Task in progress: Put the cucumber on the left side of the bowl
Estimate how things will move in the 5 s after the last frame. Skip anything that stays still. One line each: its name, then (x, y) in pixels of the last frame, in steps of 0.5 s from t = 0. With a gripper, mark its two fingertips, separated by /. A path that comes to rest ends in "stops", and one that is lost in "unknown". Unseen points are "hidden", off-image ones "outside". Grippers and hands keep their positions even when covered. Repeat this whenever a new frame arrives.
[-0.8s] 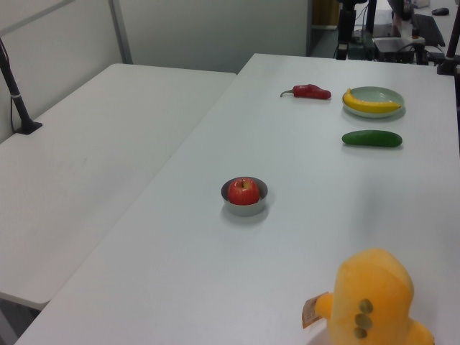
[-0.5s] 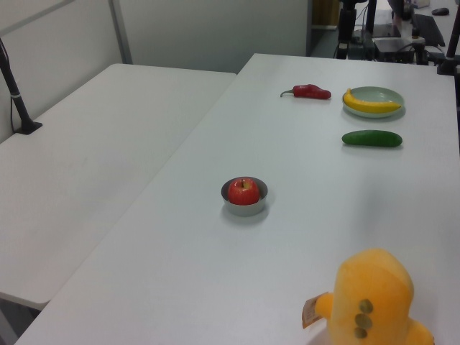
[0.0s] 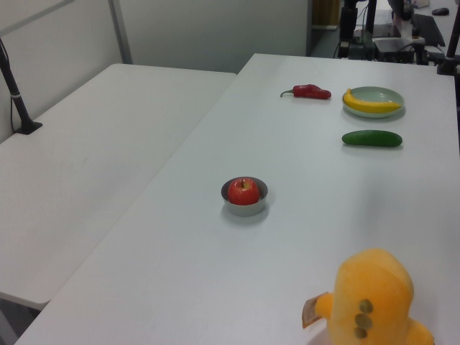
green cucumber: (372, 139) (372, 139) (372, 139) (372, 139) (372, 139) (372, 139) (374, 137) (364, 120) (337, 108) (300, 128) (265, 169)
black robot gripper: (343, 57)/(345, 42) (354, 74)/(352, 59) (363, 92)/(359, 77) (365, 121)/(360, 104) (370, 141)/(364, 125) (373, 144)/(367, 130) (374, 143)/(369, 133) (364, 125)/(360, 117) (338, 112)/(334, 104) (302, 131)/(299, 122) (266, 172)/(266, 161)

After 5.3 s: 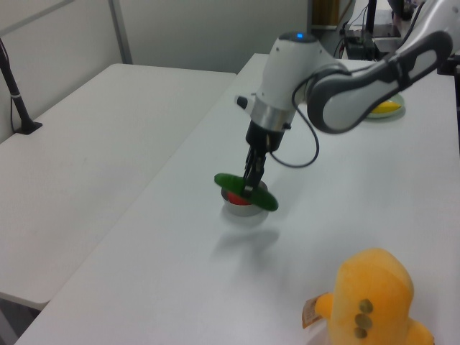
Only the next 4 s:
green cucumber: (247, 192) (240, 212) (237, 218) (239, 223) stops
black robot gripper: (247, 196)/(248, 183) (240, 216)/(243, 203) (239, 218)/(242, 200) (234, 199)/(238, 175) (244, 143)/(250, 121) (301, 78)/(305, 61) (344, 59)/(347, 44) (351, 56)/(353, 42) (341, 58)/(344, 44)

